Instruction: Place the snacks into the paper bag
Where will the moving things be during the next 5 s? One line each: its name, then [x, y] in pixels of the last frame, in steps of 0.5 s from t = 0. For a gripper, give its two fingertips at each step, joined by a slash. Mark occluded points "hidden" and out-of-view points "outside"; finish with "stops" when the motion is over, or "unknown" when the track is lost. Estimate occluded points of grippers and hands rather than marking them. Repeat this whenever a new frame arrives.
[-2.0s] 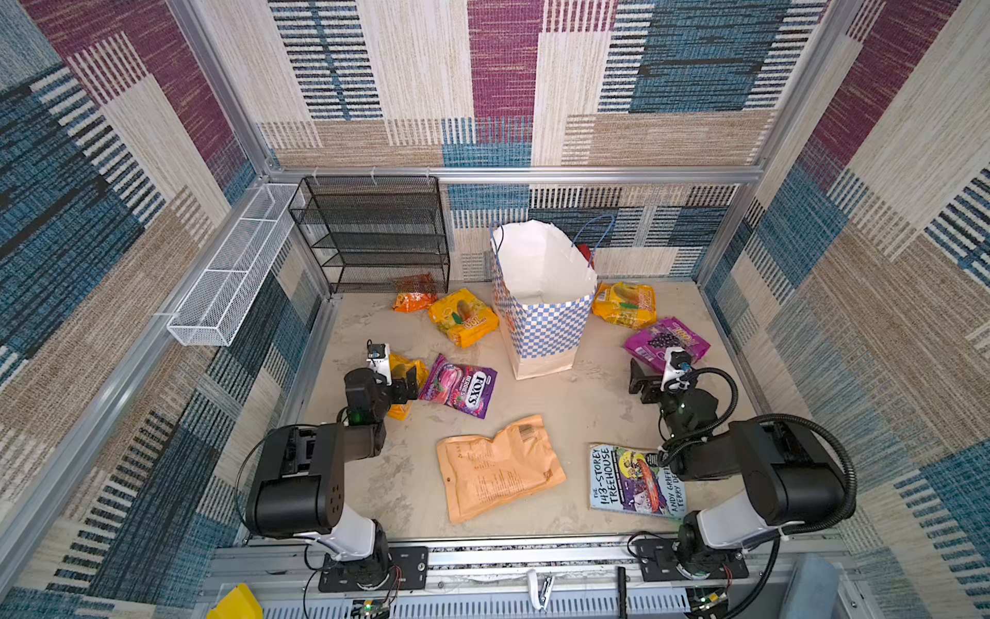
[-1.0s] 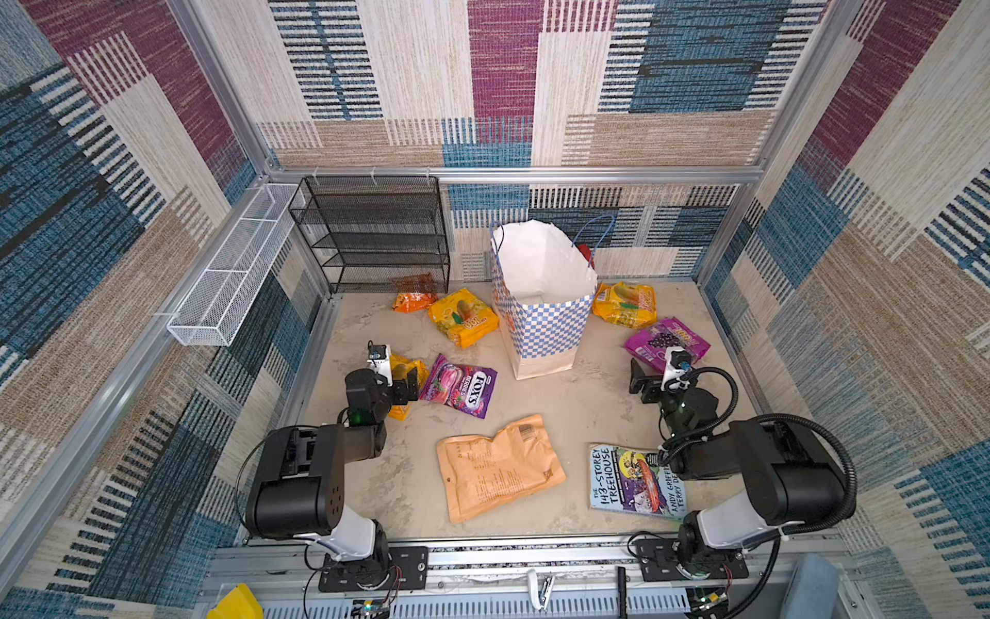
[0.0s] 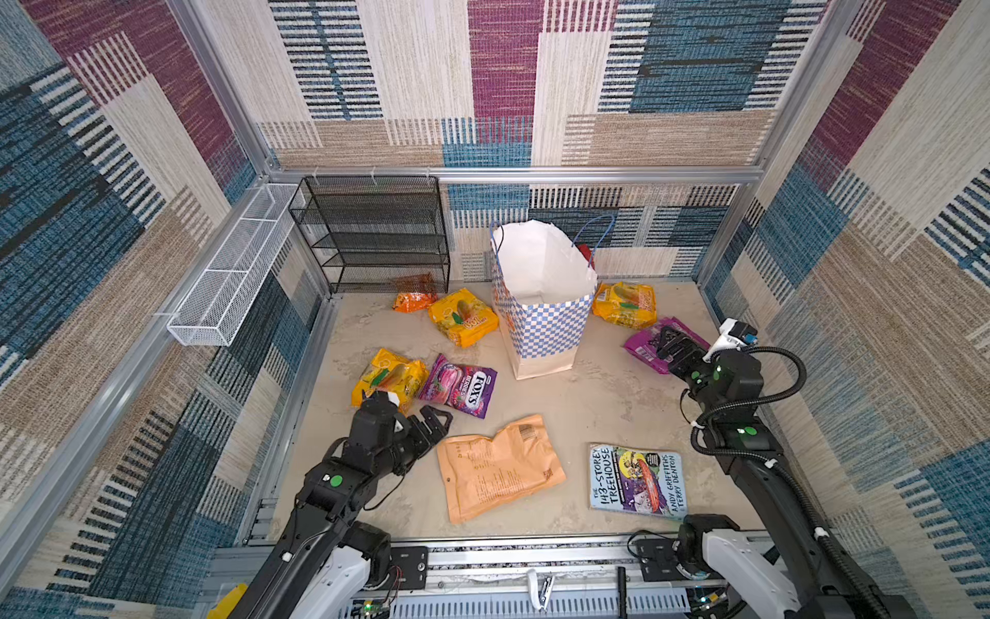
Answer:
large orange pouch: [500, 467] [500, 467] [502, 461] [501, 447] [501, 444] [501, 444] [500, 443] [498, 441] [497, 439] [473, 419] [438, 392]
robot's left gripper: [424, 444]/[451, 417] [454, 474]/[482, 444] [462, 455]/[487, 424] [486, 390]/[508, 362] [471, 421]/[490, 392] [478, 487]/[496, 456] [503, 468]/[513, 437] [514, 454]/[517, 432] [502, 452]/[505, 442] [481, 419]/[484, 414] [447, 401]/[450, 399]
robot's right gripper: [664, 328]/[694, 349] [625, 361]/[655, 375] [609, 376]/[639, 386] [603, 383]/[631, 394] [578, 392]/[606, 400] [554, 392]/[581, 397] [530, 403]/[556, 406] [520, 422]/[541, 423] [516, 403]/[540, 403] [534, 354]/[565, 348] [589, 257]/[628, 261]

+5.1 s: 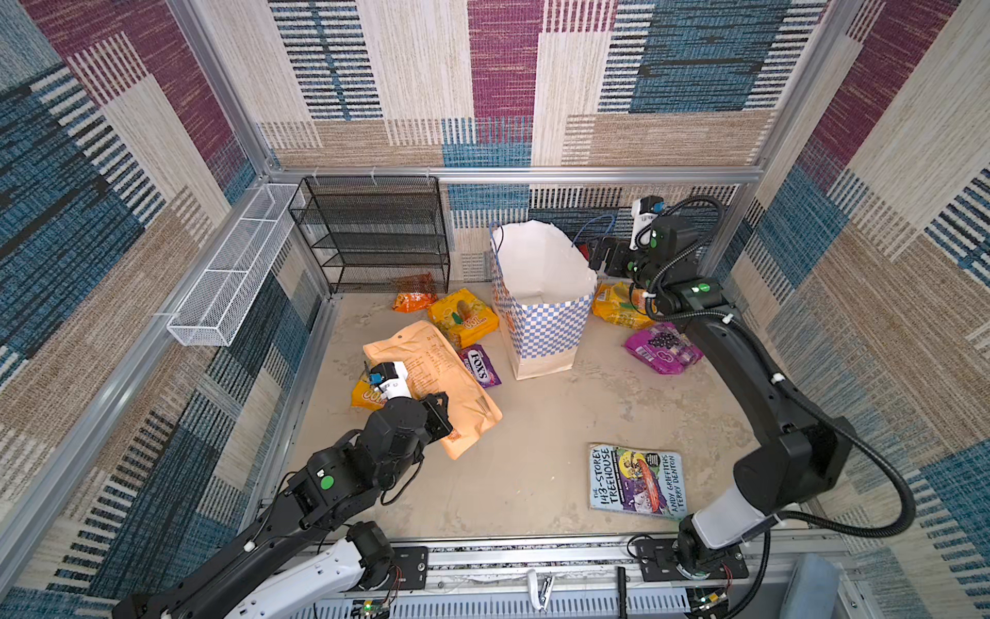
large orange pouch: [432, 387] [400, 378] [426, 335] [480, 275] [518, 248] [532, 257] [542, 296] [543, 321] [545, 329] [544, 341] [544, 355]
blue checkered paper bag: [543, 299] [543, 299] [538, 305] [531, 316] [533, 329] [543, 337] [546, 341] [541, 357] stops
robot's left gripper: [443, 397]/[446, 395] [417, 392]/[421, 391] [405, 371]/[409, 370] [488, 290]/[491, 290] [524, 262]/[527, 262] [532, 272]/[534, 272] [542, 309]/[543, 309] [540, 336]/[542, 337] [542, 325]/[544, 325] [545, 338]/[546, 338] [547, 353]/[549, 353]
robot's right gripper: [590, 241]/[629, 247] [587, 224]/[606, 227] [591, 237]/[593, 238] [585, 245]/[585, 246] [592, 276]/[592, 276] [596, 292]/[597, 292] [598, 300]/[599, 300] [596, 298]/[596, 298] [593, 310]/[594, 310] stops

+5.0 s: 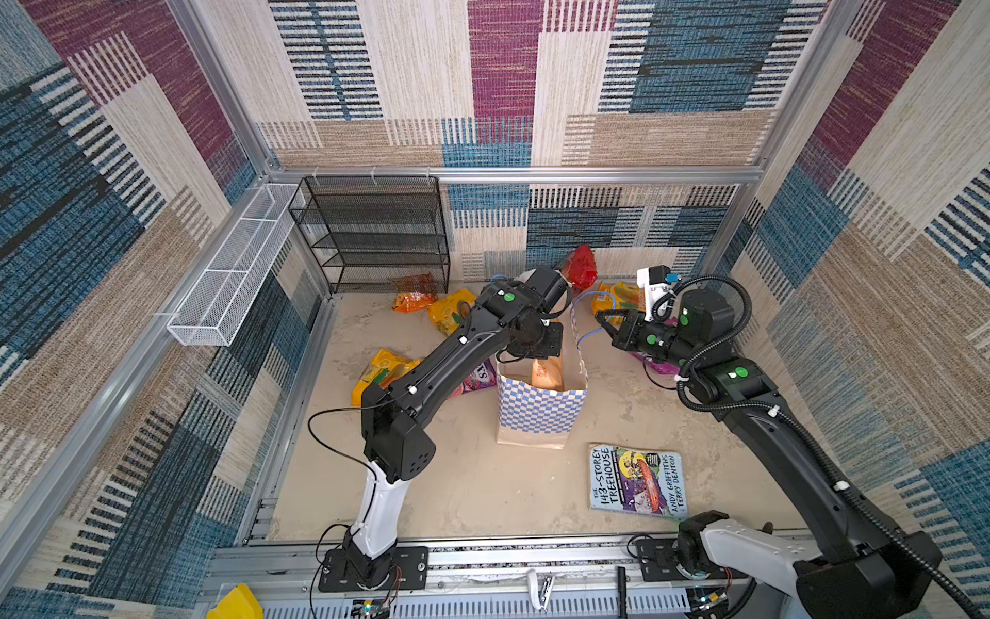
robot's left gripper: [547, 353]/[548, 353] [543, 364]/[544, 364] [530, 359]/[549, 358] [524, 327]/[562, 324] [469, 315]/[510, 311] [404, 411]/[437, 384] [386, 425]/[394, 397] [377, 415]/[381, 397] [380, 420]/[383, 406] stops
robot's right gripper: [596, 315]/[596, 315] [592, 317]/[593, 317] [592, 317]/[593, 317] [594, 318]/[594, 318] [587, 321]/[588, 321] [582, 325]/[582, 325] stops

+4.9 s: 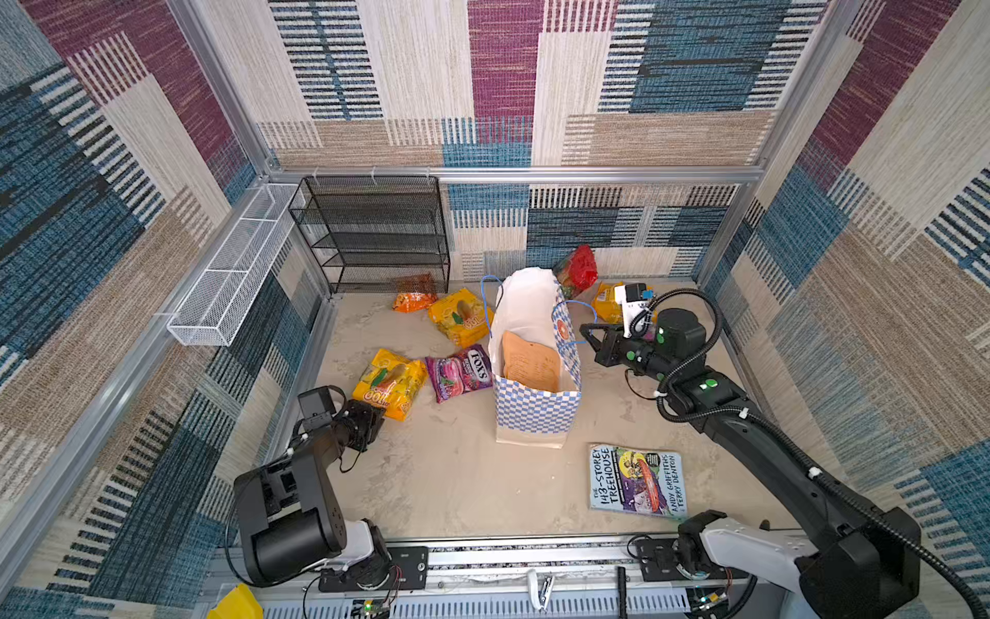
yellow gummy packet with multicoloured fruit print: [390, 382] [386, 382] [378, 379] [371, 371] [356, 333] [452, 266] [521, 261] [545, 301] [544, 323] [541, 339] [538, 348]
robot's left gripper: [382, 420]/[384, 411] [382, 411]/[382, 411] [365, 386]/[365, 385] [360, 366]/[360, 365] [344, 291]/[344, 290] [458, 223]/[458, 222] [547, 218]/[548, 217] [559, 268]/[560, 268] [549, 295]/[550, 294] [548, 313]/[549, 312] [545, 310]/[557, 298]
robot's right gripper: [580, 328]/[581, 328] [580, 329]/[581, 329] [580, 329]/[581, 328] [583, 326]/[583, 326] [587, 302]/[588, 302] [592, 309]/[593, 309] [595, 306]/[596, 306] [597, 309]/[598, 309] [592, 315]/[593, 314] stops

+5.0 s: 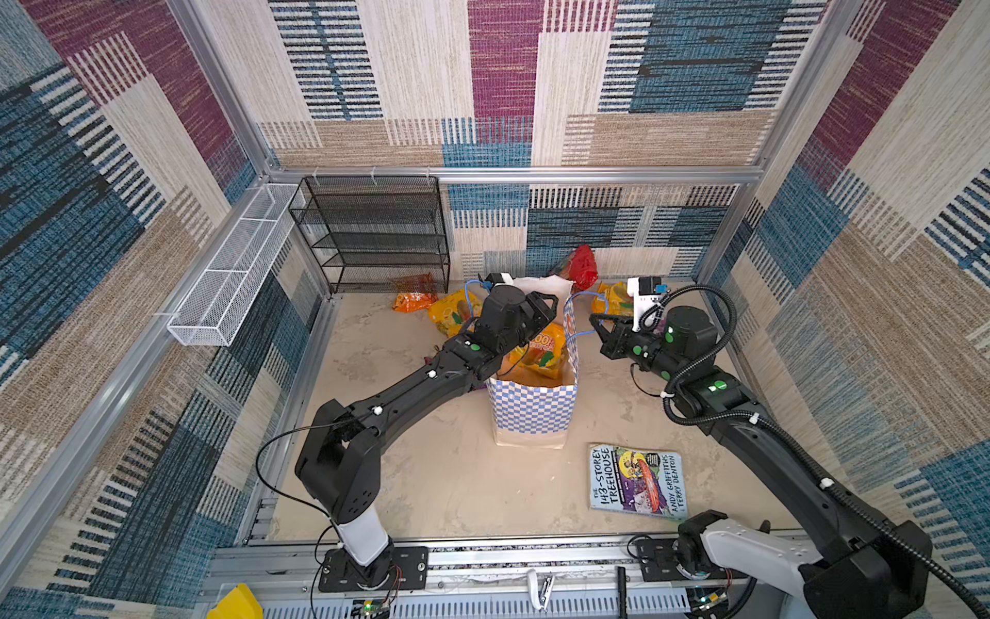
yellow mango snack packet: [459, 316] [459, 316] [459, 316] [459, 316] [459, 316] [460, 316] [461, 316] [456, 315] [441, 313] [425, 311] [435, 295]
robot's left gripper: [545, 310]/[557, 298] [542, 293]/[561, 280] [425, 323]/[463, 314] [405, 363]/[432, 350] [444, 348]/[463, 336] [458, 340]/[474, 328] [465, 338]/[473, 331] [470, 324]/[471, 324] [456, 311]/[456, 310] [429, 310]/[430, 309] [420, 295]/[420, 294]

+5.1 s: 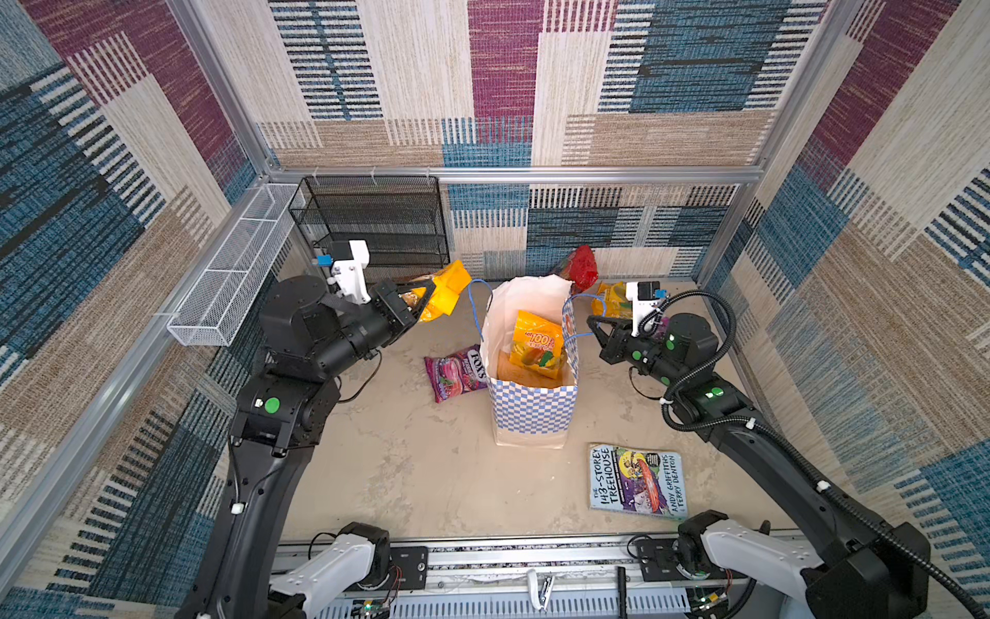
yellow mango snack packet: [438, 291] [546, 274] [552, 304] [557, 326] [560, 340] [550, 355] [546, 366] [544, 373] stops
robot's left gripper: [433, 284]/[434, 283] [538, 263]/[539, 263] [554, 294]/[555, 294] [562, 315]/[564, 315] [562, 332]/[563, 332] [561, 330]/[563, 330] [548, 345]/[568, 342] [543, 314]/[579, 309] [474, 313]/[526, 321] [460, 334]/[505, 333] [489, 336]/[495, 336]

